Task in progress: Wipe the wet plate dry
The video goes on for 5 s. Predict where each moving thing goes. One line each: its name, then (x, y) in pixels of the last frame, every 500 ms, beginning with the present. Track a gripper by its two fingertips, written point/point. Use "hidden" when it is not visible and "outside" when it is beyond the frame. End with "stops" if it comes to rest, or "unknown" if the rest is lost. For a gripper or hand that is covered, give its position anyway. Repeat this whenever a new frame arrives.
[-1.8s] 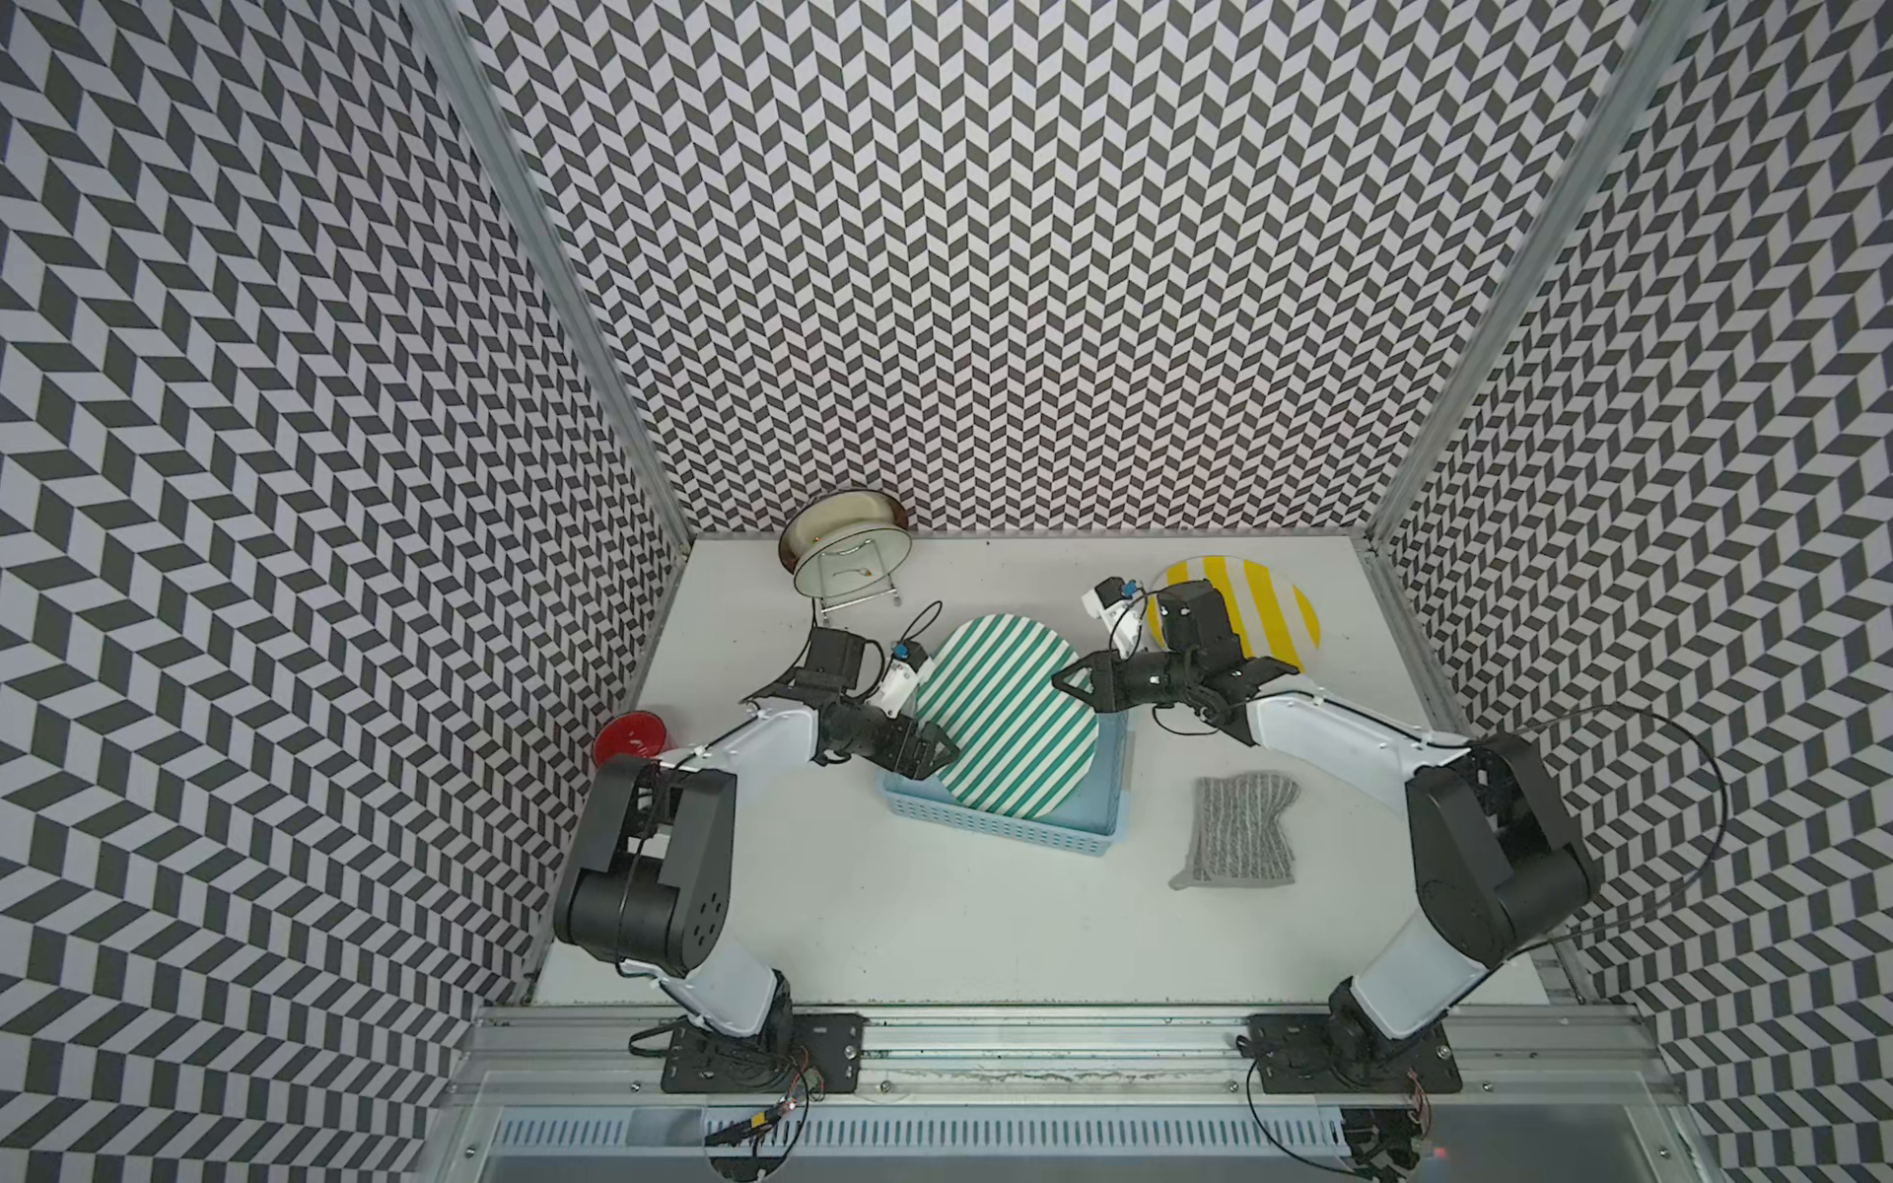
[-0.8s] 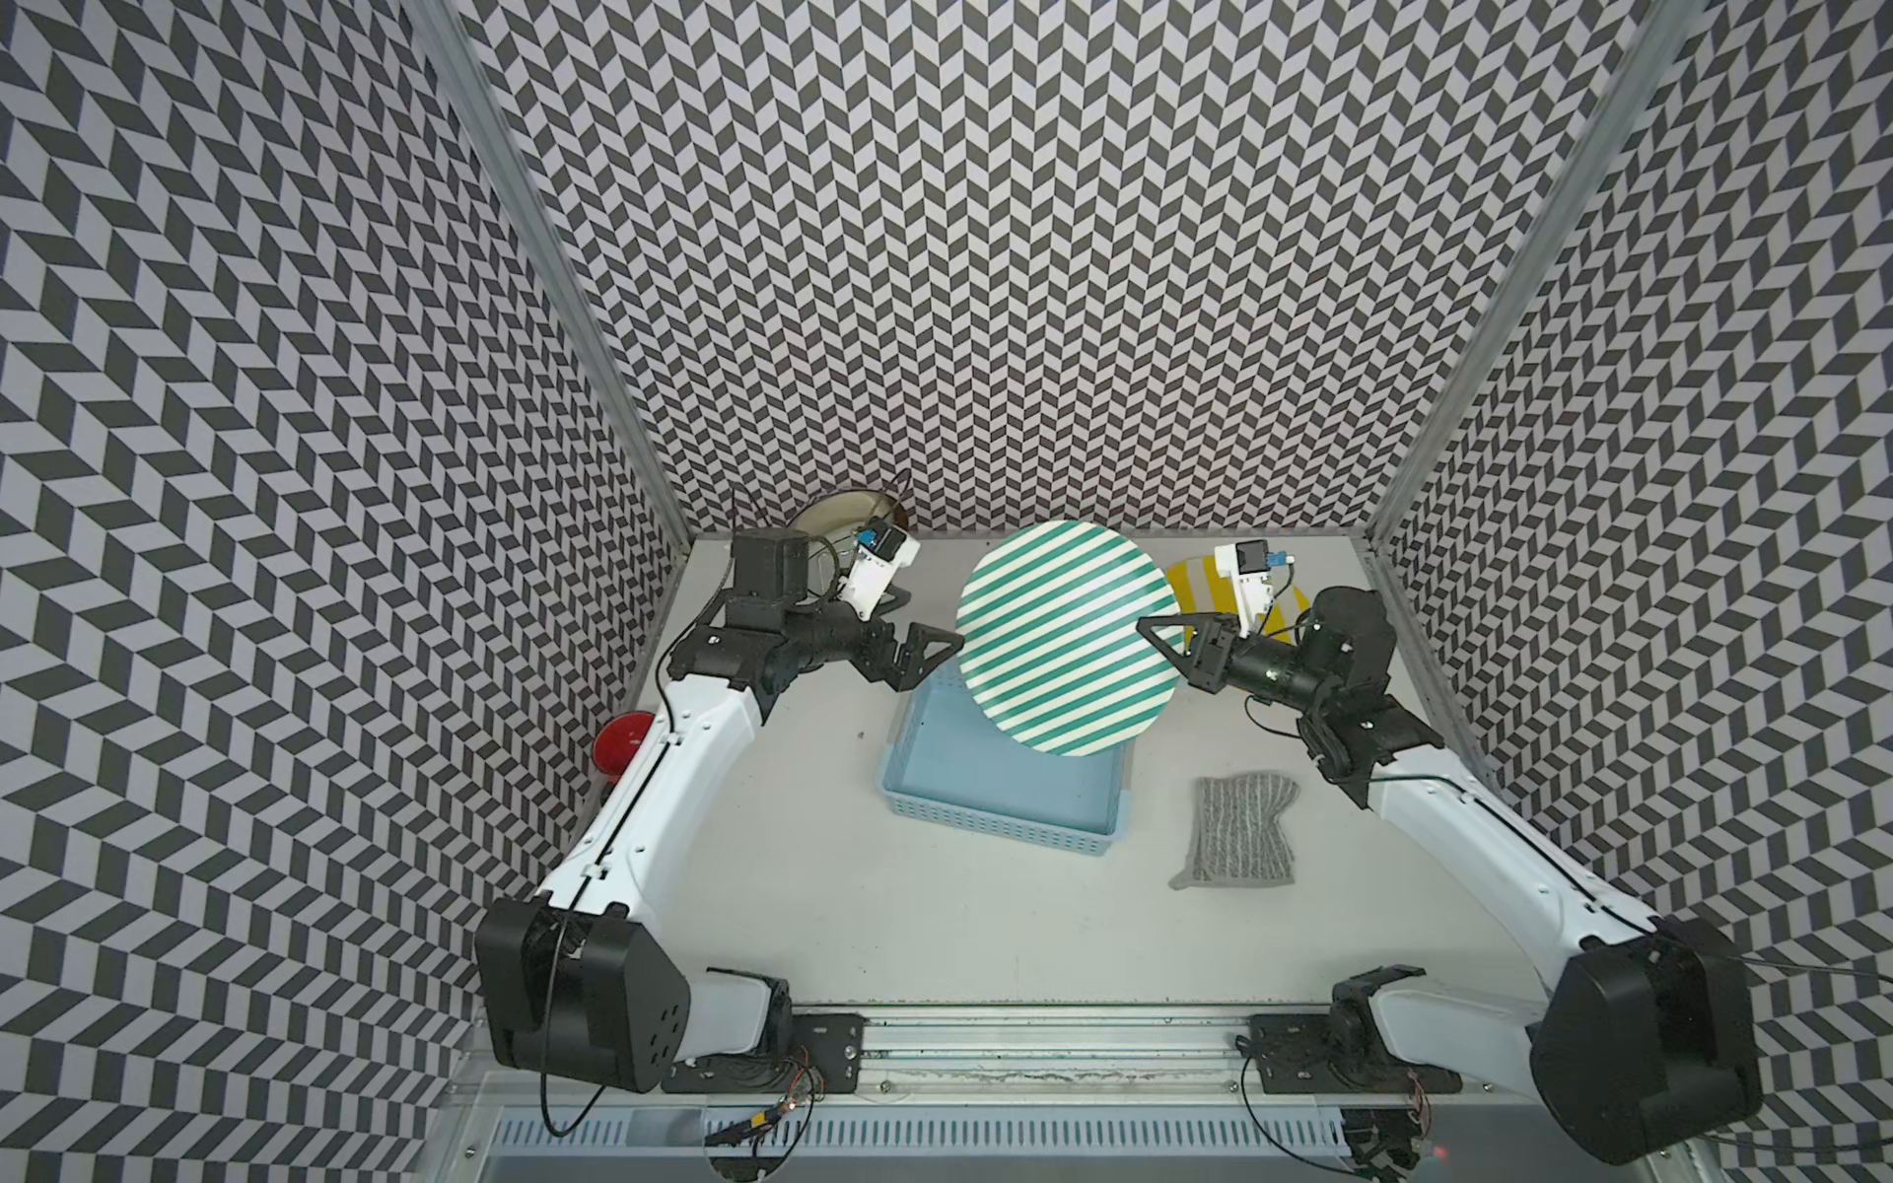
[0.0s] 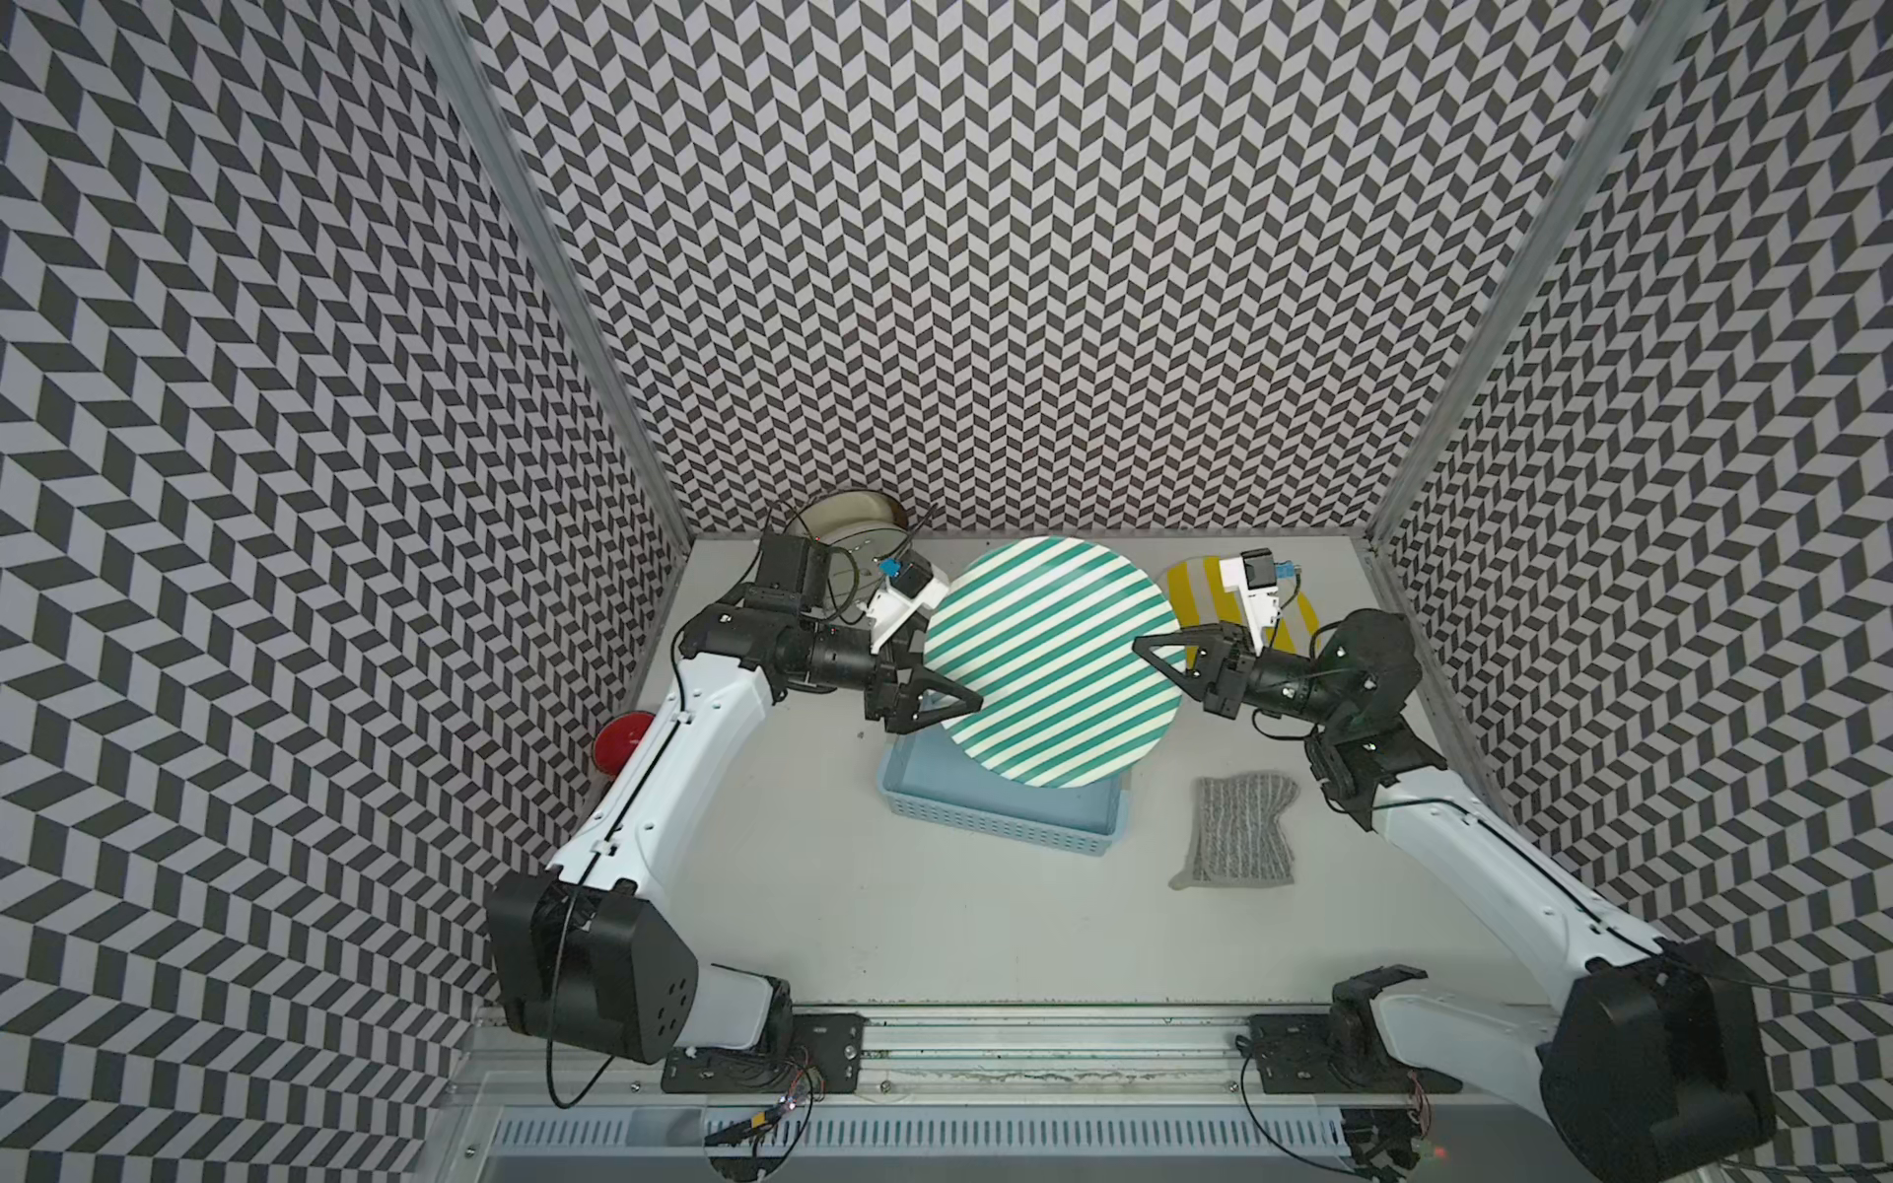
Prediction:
green and white striped plate: (1056, 662) (1053, 668) (1043, 638) (1036, 611) (1035, 604) (1033, 603) (1030, 603) (1030, 613) stops
grey cloth: (1239, 831) (1239, 831) (1239, 831) (1239, 831) (1239, 831) (1217, 756) (1179, 632) (1031, 569) (1020, 563) (1068, 565) (961, 609)
robot's left gripper: (967, 654)/(979, 701) (977, 676)/(980, 688) (976, 664)/(978, 667) (970, 634)/(972, 637) (970, 628)/(973, 631) (970, 628)/(972, 631) (971, 627)/(973, 629) (980, 638)/(982, 640) stops
robot's right gripper: (1136, 641)/(1136, 640) (1136, 644)/(1136, 642) (1140, 628)/(1161, 625) (1202, 734)/(1247, 754) (1232, 791)/(1280, 820) (1243, 793)/(1247, 796) (1207, 630)/(1210, 630) (992, 550)/(996, 550) (1094, 538)/(1098, 539) (1068, 551)/(1072, 551) (959, 597)/(963, 596)

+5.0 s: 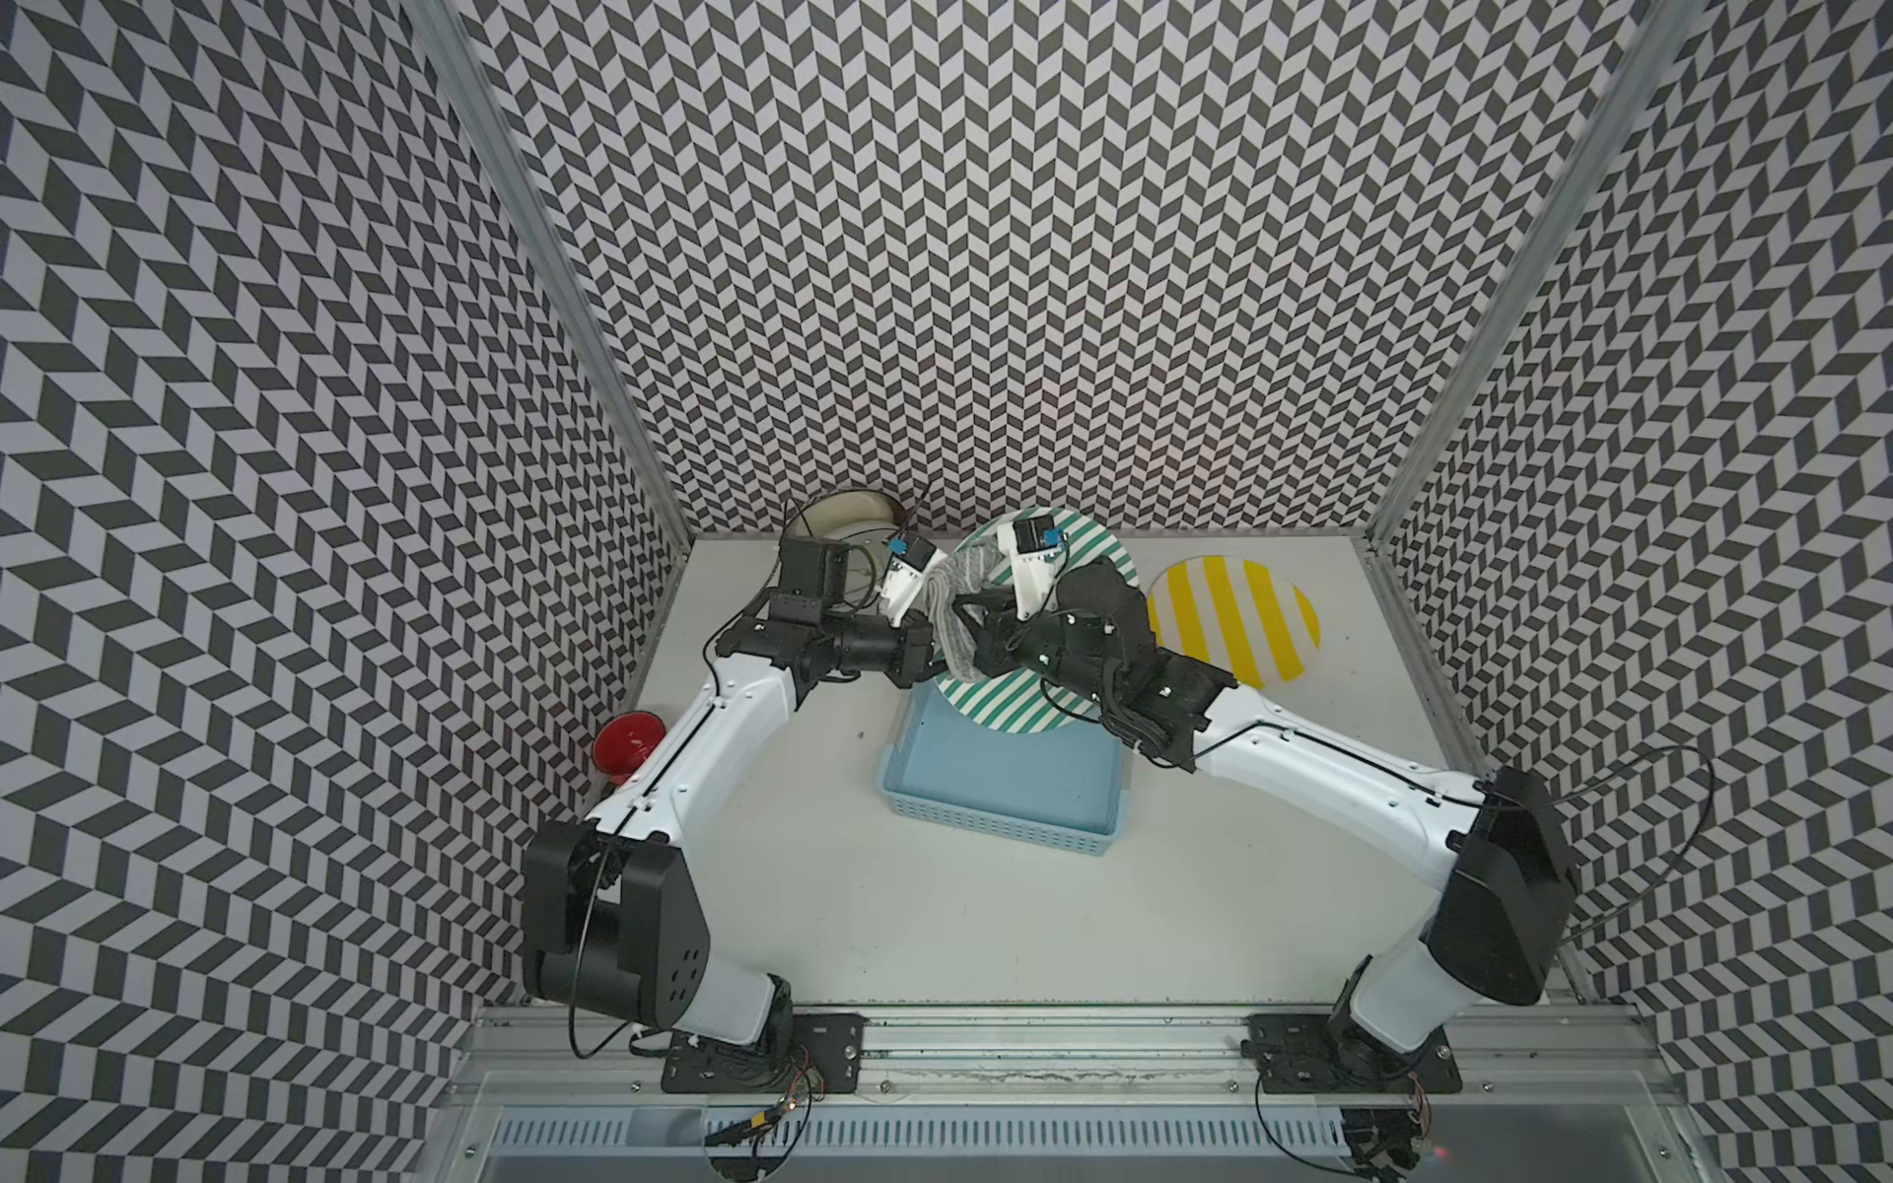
green and white striped plate: (1035, 621) (1029, 618) (1029, 613) (1036, 604) (1030, 608) (1049, 674) (1068, 741) (1081, 787) (1075, 791) (1056, 781) (1037, 770)
grey cloth: (961, 609) (1088, 610) (1033, 664) (992, 708) (1099, 676) (1078, 667) (1057, 659) (1034, 663) (1018, 677) stops
robot's left gripper: (977, 646)/(980, 648) (975, 644)/(978, 646) (975, 641)/(978, 643) (978, 635)/(981, 637) (974, 628)/(977, 631) (976, 671)/(978, 675) (1004, 740)/(1004, 746) (1009, 762)/(1009, 768) (1009, 767)/(1009, 773) (996, 749)/(996, 755) (970, 745)/(970, 751)
robot's right gripper: (959, 597)/(963, 596) (1112, 595)/(1116, 596) (1004, 667)/(1007, 666) (971, 687)/(973, 686) (1128, 644)/(1131, 645) (1218, 583)/(1220, 584) (1106, 621)/(1107, 621) (1036, 692)/(1035, 691) stops

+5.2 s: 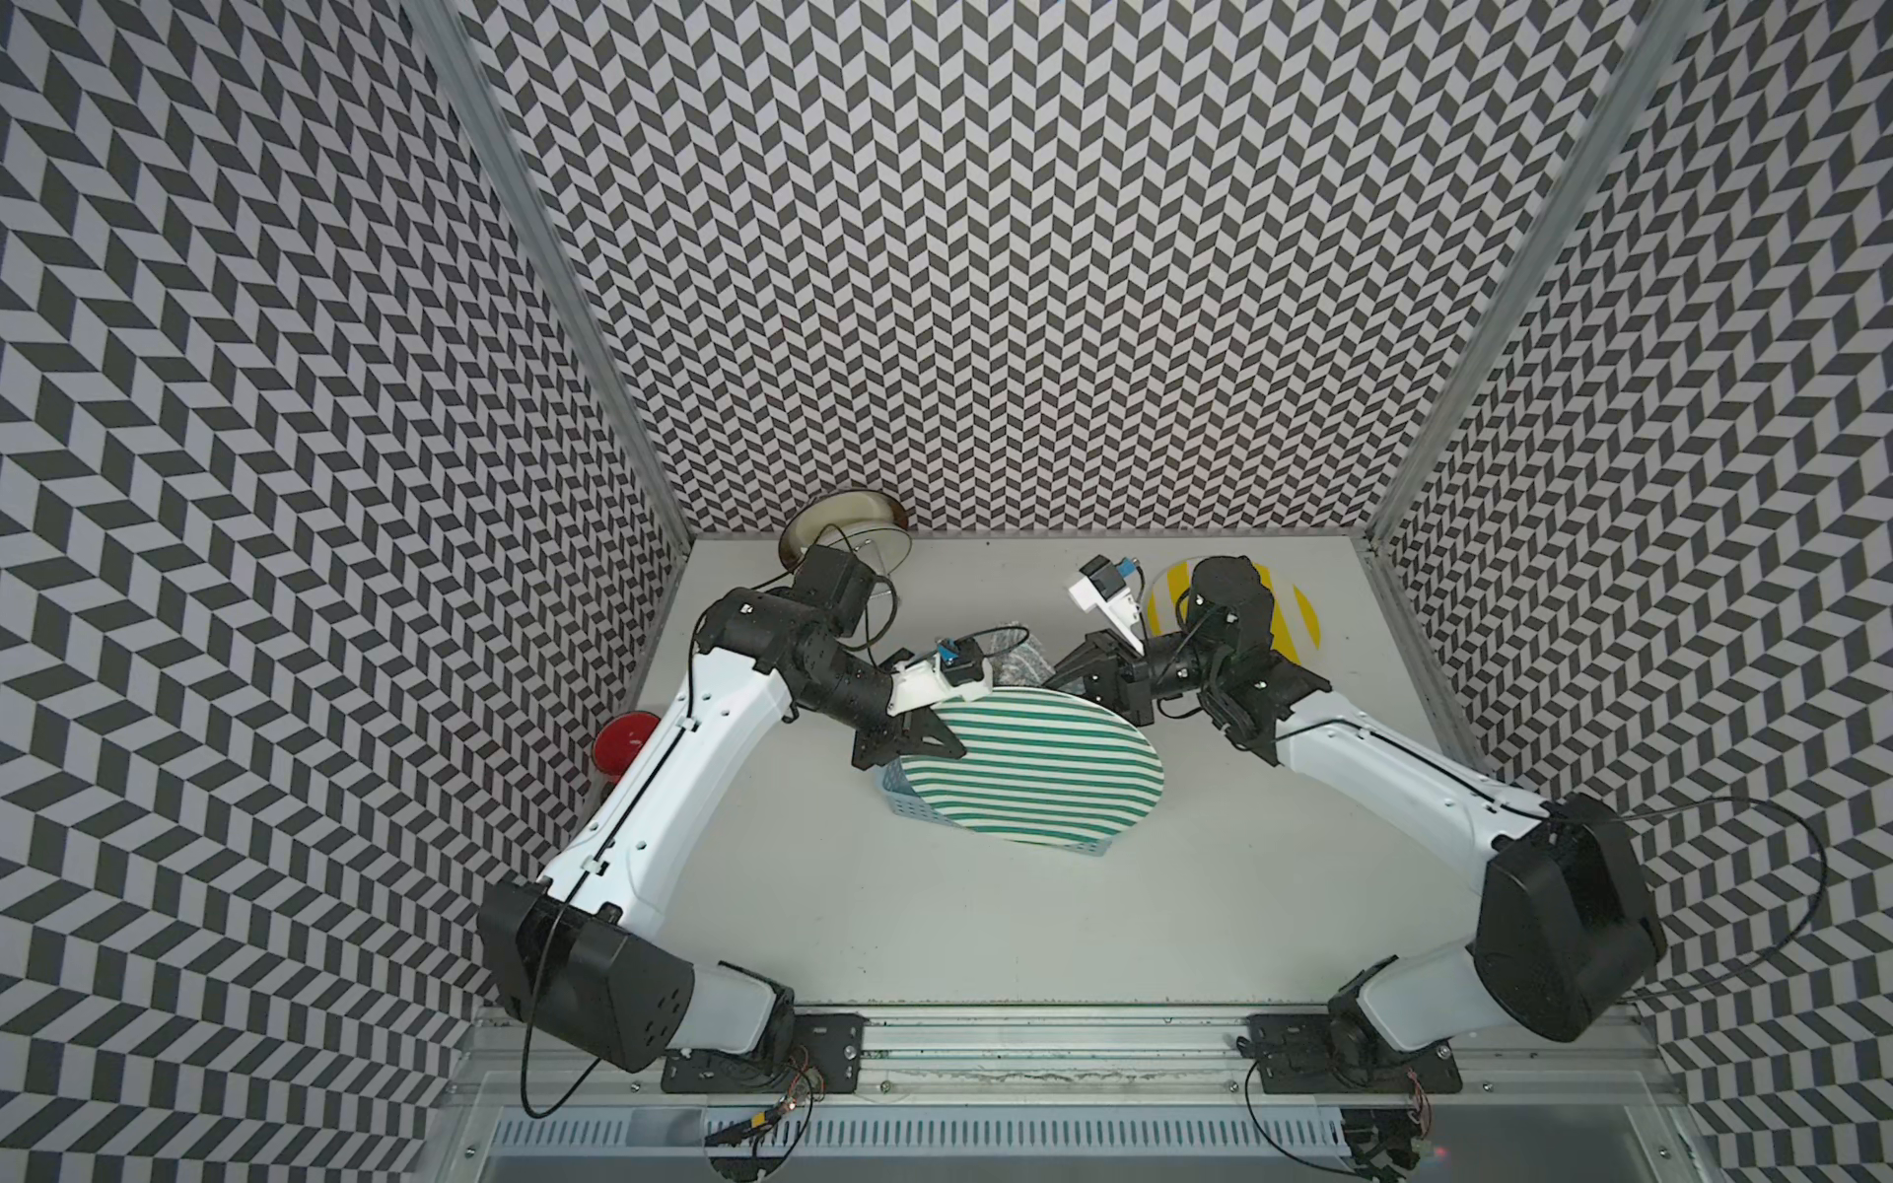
green and white striped plate: (1029, 766) (1004, 746) (979, 726) (958, 707) (967, 654) (972, 603) (976, 587) (991, 592) (1003, 594) (1009, 594) (1009, 560)
grey cloth: (1023, 677) (1035, 658) (1047, 639) (1056, 624) (1069, 675) (1076, 716) (1063, 725) (1031, 748) (982, 754) (920, 722) (972, 707)
robot's left gripper: (959, 740)/(959, 746) (929, 721)/(929, 727) (898, 711)/(899, 717) (882, 693)/(883, 698) (884, 667)/(885, 672) (895, 621)/(897, 624) (908, 619)/(909, 619) (933, 624)/(935, 623) (948, 632)/(950, 630) (955, 634)/(957, 632) (962, 613)/(964, 613)
robot's right gripper: (1028, 701)/(1027, 699) (1029, 698)/(1028, 696) (1047, 675)/(1046, 673) (1055, 662)/(1055, 660) (1061, 669)/(1061, 667) (1061, 669)/(1061, 668) (1056, 673)/(1057, 671) (1020, 713)/(1023, 710) (979, 717)/(983, 714) (916, 686)/(920, 684) (949, 690)/(952, 688)

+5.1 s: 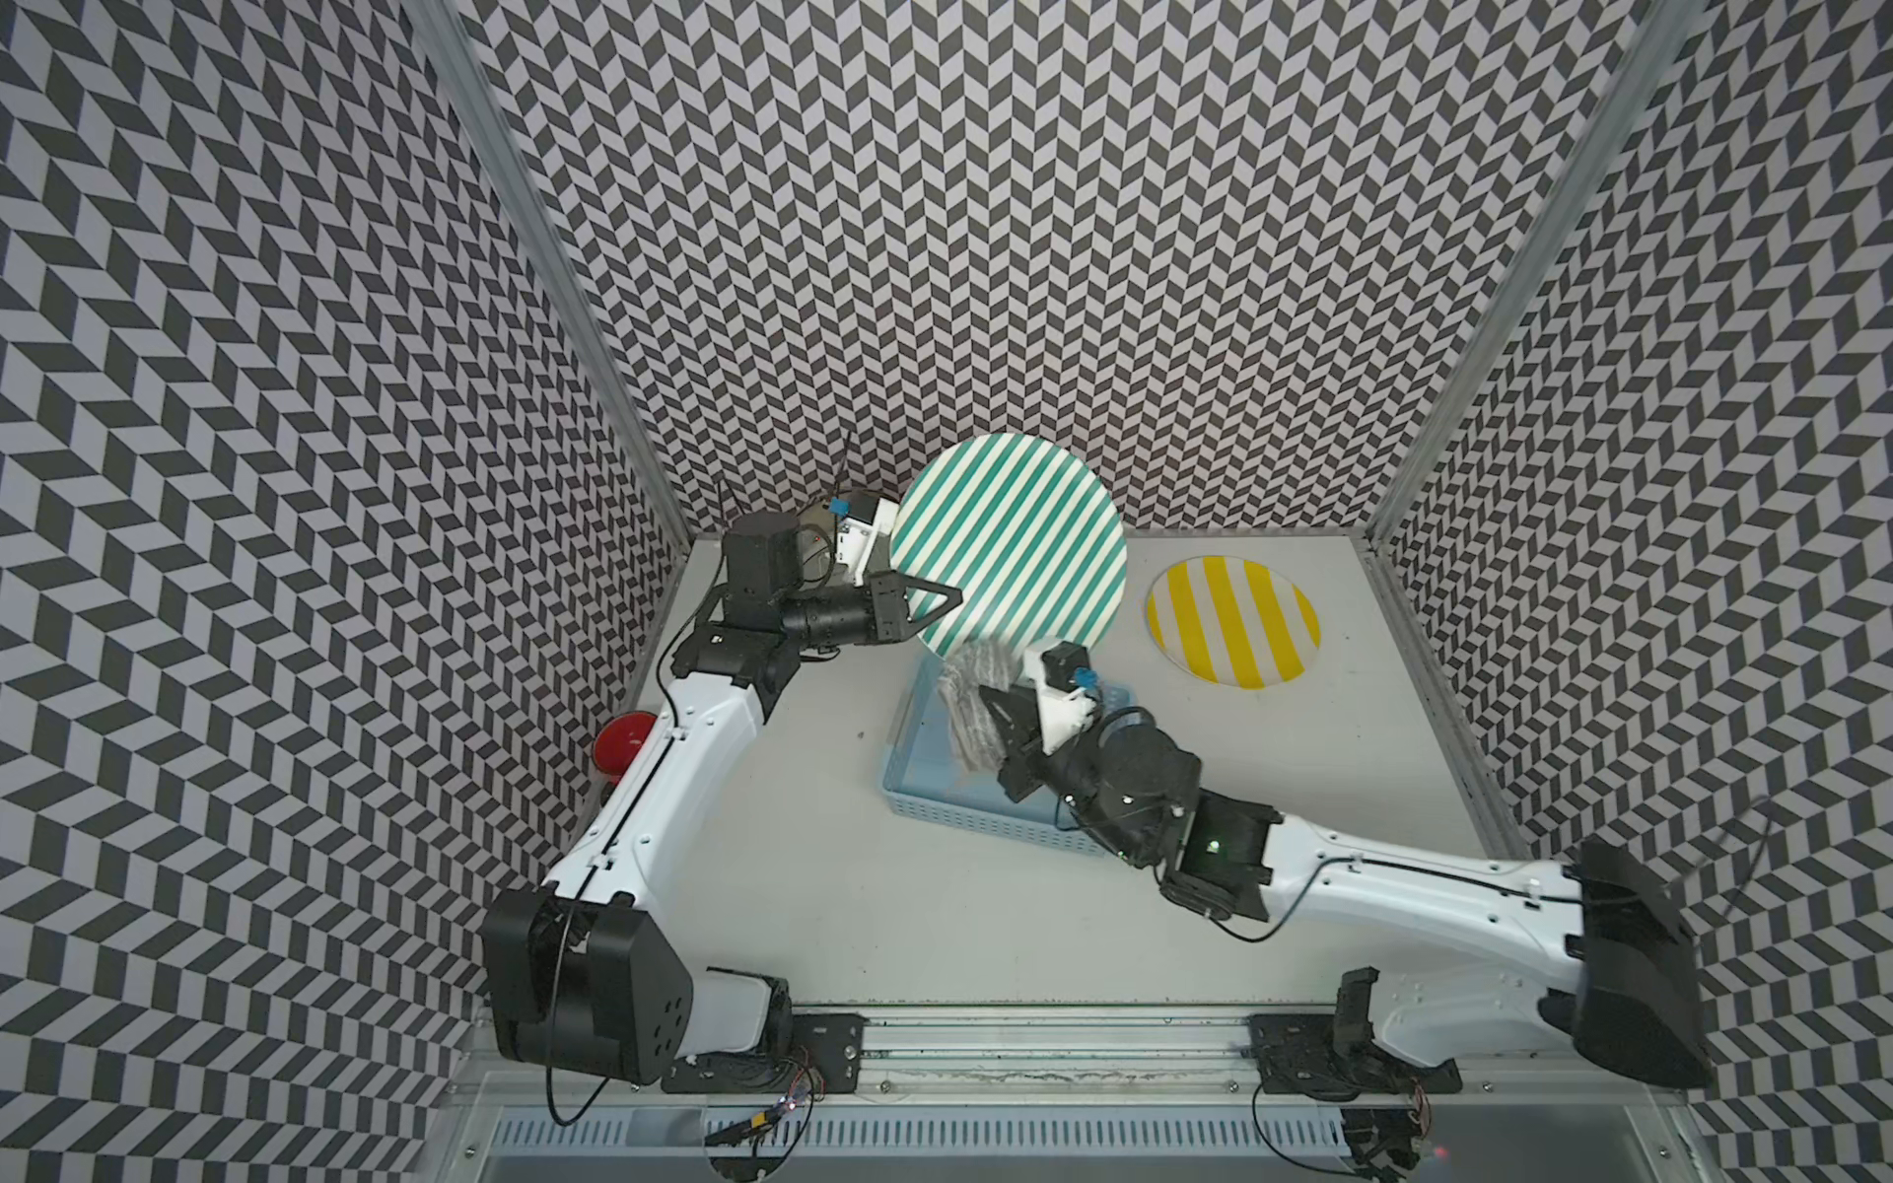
green and white striped plate: (1009, 553) (985, 550) (991, 553) (1000, 566) (1025, 603) (1070, 674) (1100, 668) (1204, 592) (1241, 596) (1236, 591) (1233, 606)
grey cloth: (982, 704) (1204, 725) (1248, 804) (1259, 804) stops
robot's left gripper: (954, 597)/(956, 596) (935, 589)/(938, 589) (937, 591)/(939, 591) (937, 594)/(939, 595) (964, 636)/(966, 638) (997, 691)/(998, 693) (997, 662)/(1010, 693) (864, 571)/(923, 598) (831, 645)/(894, 669) stops
robot's right gripper: (986, 682)/(990, 680) (1206, 707)/(1209, 708) (1263, 777)/(1267, 779) (1239, 729)/(1301, 768) (1188, 663)/(1231, 669) (1145, 686)/(1167, 673) (1162, 665)/(1163, 664) (1262, 587)/(1264, 590) (1299, 608)/(1299, 611) (1283, 599)/(1284, 602) (1281, 619)/(1288, 637)

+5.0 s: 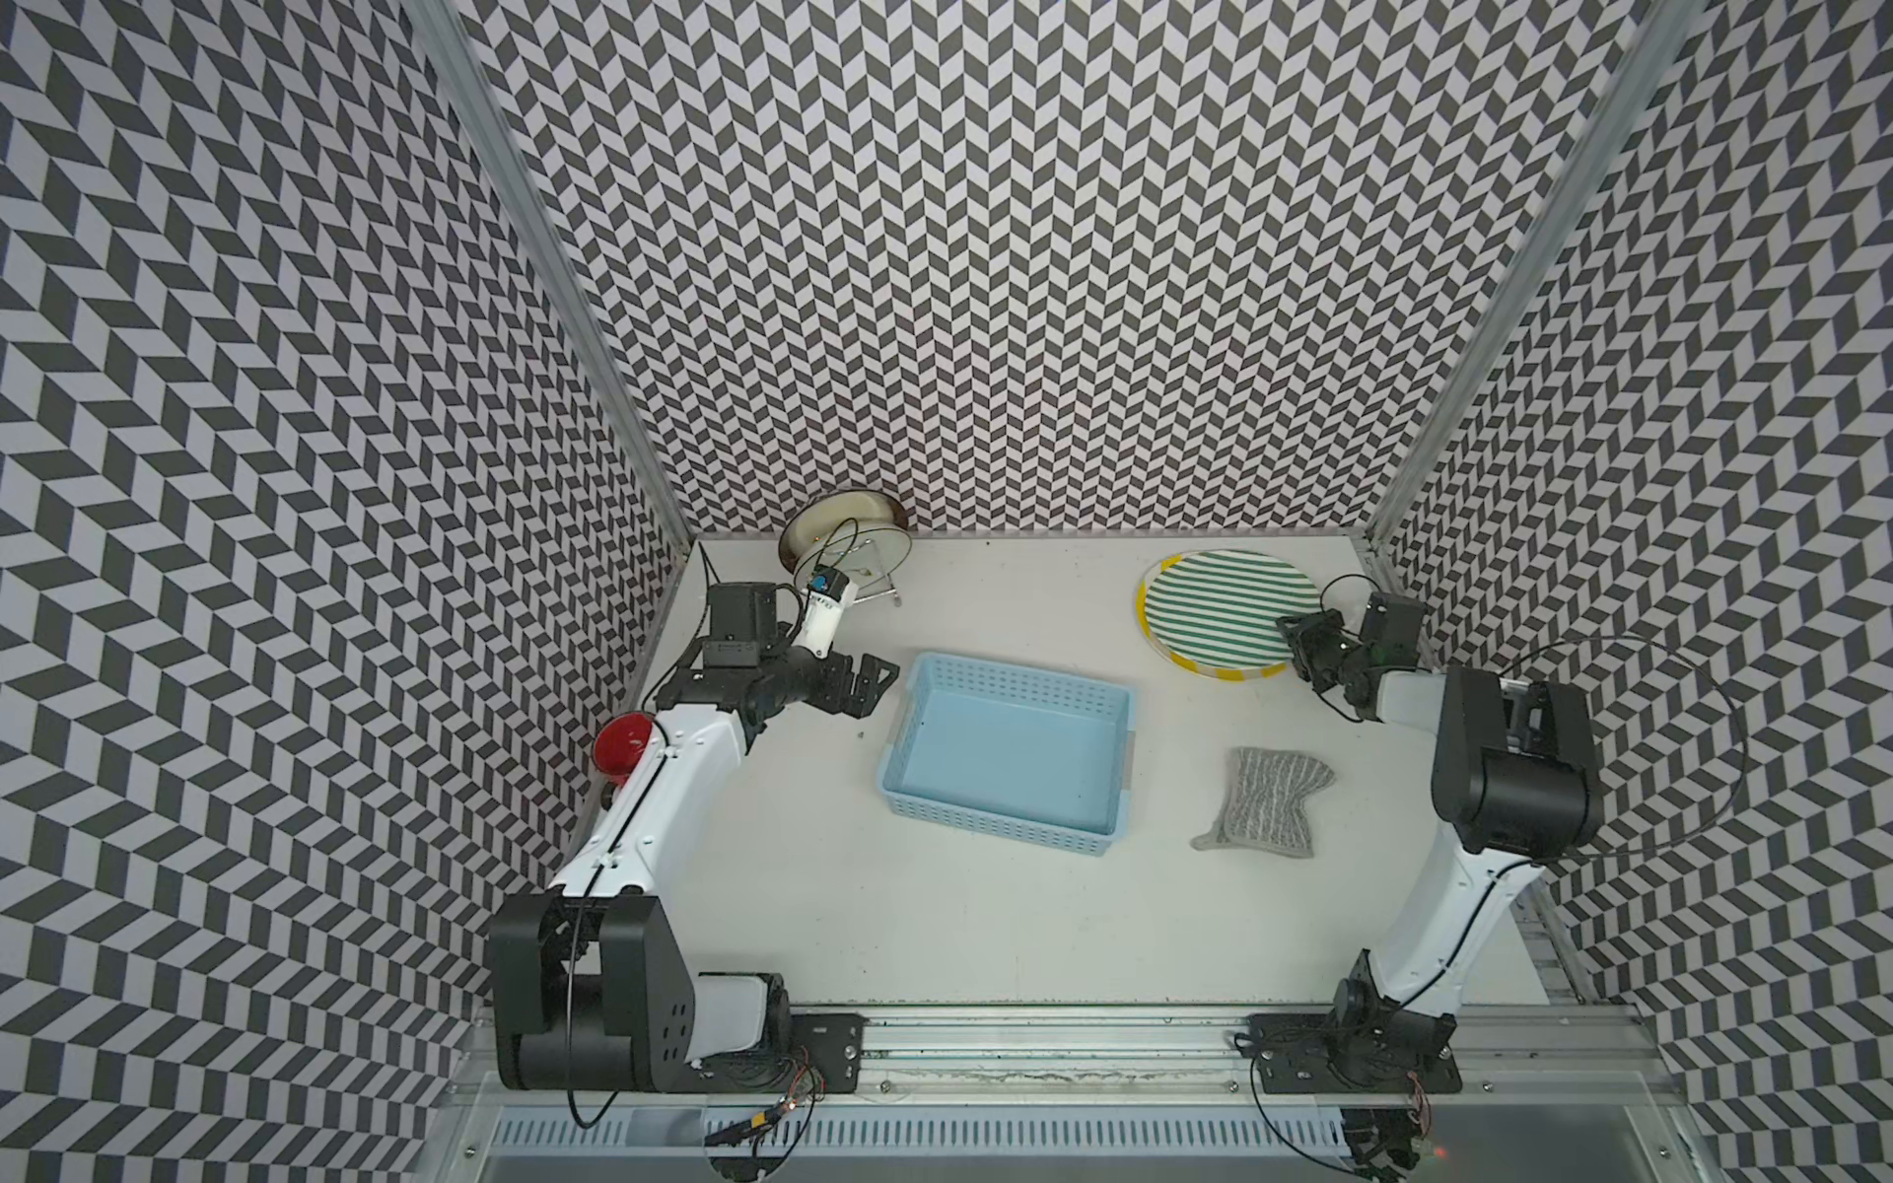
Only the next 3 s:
robot's left gripper: (829, 647)/(893, 671) (827, 649)/(891, 673) (819, 646)/(885, 668) (778, 681)/(850, 690) (764, 697)/(838, 698) (758, 680)/(833, 678) (757, 680)/(832, 678)
robot's right gripper: (1281, 619)/(1288, 637) (1292, 618)/(1312, 660) (1319, 613)/(1352, 662) (1239, 595)/(1300, 621) (1268, 637)/(1343, 658) (1246, 679)/(1324, 688) (1262, 672)/(1339, 685)

